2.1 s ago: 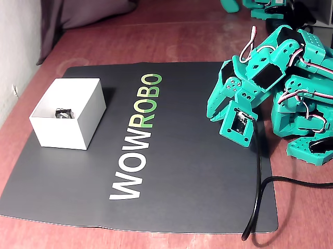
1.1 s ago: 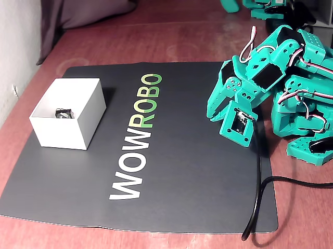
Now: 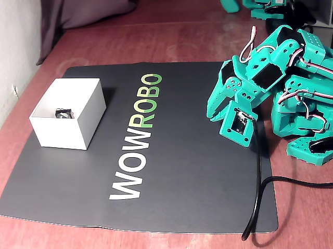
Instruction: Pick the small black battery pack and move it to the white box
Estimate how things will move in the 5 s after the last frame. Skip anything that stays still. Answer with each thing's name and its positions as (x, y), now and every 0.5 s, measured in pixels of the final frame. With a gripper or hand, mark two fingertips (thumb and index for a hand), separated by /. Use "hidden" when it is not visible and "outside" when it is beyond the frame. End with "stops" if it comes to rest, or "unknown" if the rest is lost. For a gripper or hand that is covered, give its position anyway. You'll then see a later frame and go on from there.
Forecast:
small black battery pack: (63, 119) (63, 119) (63, 119) (63, 119) (63, 119) (94, 121) (147, 137) stops
human hand: outside outside outside outside (74, 118)/(53, 119) (104, 123)/(84, 121) (157, 136)/(136, 135) outside outside outside outside
gripper: (204, 119)/(204, 118) (204, 119)/(204, 118) (204, 119)/(204, 118) (204, 119)/(204, 118) (204, 119)/(204, 118) (204, 119)/(204, 118) (204, 119)/(204, 118) (204, 119)/(204, 118) (204, 119)/(204, 118) (189, 109)/(189, 108) (148, 108)/(148, 107)

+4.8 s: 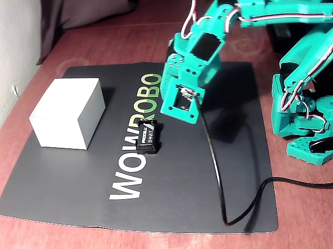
gripper: (160, 104)/(160, 103) (144, 116)/(144, 116) (143, 124)/(145, 115) (146, 125)/(148, 108) (157, 134)/(159, 116) (149, 139)/(152, 121) (160, 145)/(162, 127) (152, 143)/(155, 125) (155, 146)/(157, 128) (154, 146)/(154, 136) (155, 146)/(155, 137)

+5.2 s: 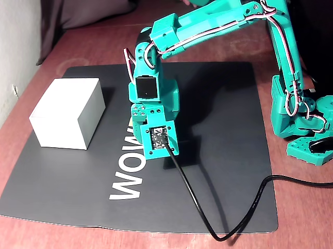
small black battery pack: (150, 137) (143, 138) (137, 139) (138, 139) (140, 139) stops
gripper: (155, 146)/(155, 137) (155, 146)/(154, 138) (137, 136)/(137, 131) (142, 138)/(141, 125) (143, 147)/(142, 134) (151, 147)/(149, 134) (153, 147)/(151, 134) (147, 147)/(146, 138) stops

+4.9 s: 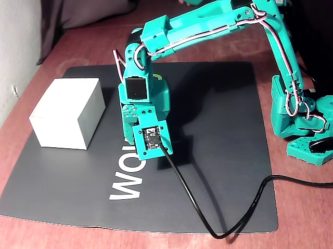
small black battery pack: (143, 138) (138, 134) (122, 117) (82, 80) (62, 72) (66, 87) (68, 93) (67, 96) (65, 106) (63, 115) (63, 115)
gripper: (146, 147)/(145, 139) (143, 146)/(142, 138) (132, 134)/(132, 126) (80, 87)/(81, 79) (60, 79)/(62, 72) (65, 98)/(67, 90) (68, 103)/(69, 95) (68, 103)/(69, 95) (68, 103)/(69, 95) (67, 103)/(70, 88) (67, 89)/(70, 75)

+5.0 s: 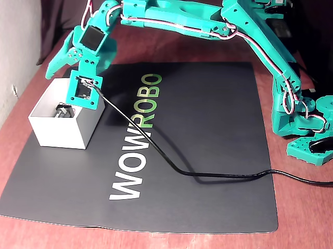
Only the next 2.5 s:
gripper: (69, 91)/(71, 77) (78, 74)/(84, 61) (113, 75)/(119, 62) (163, 92)/(165, 79) (189, 105)/(190, 92) (191, 107)/(191, 103)

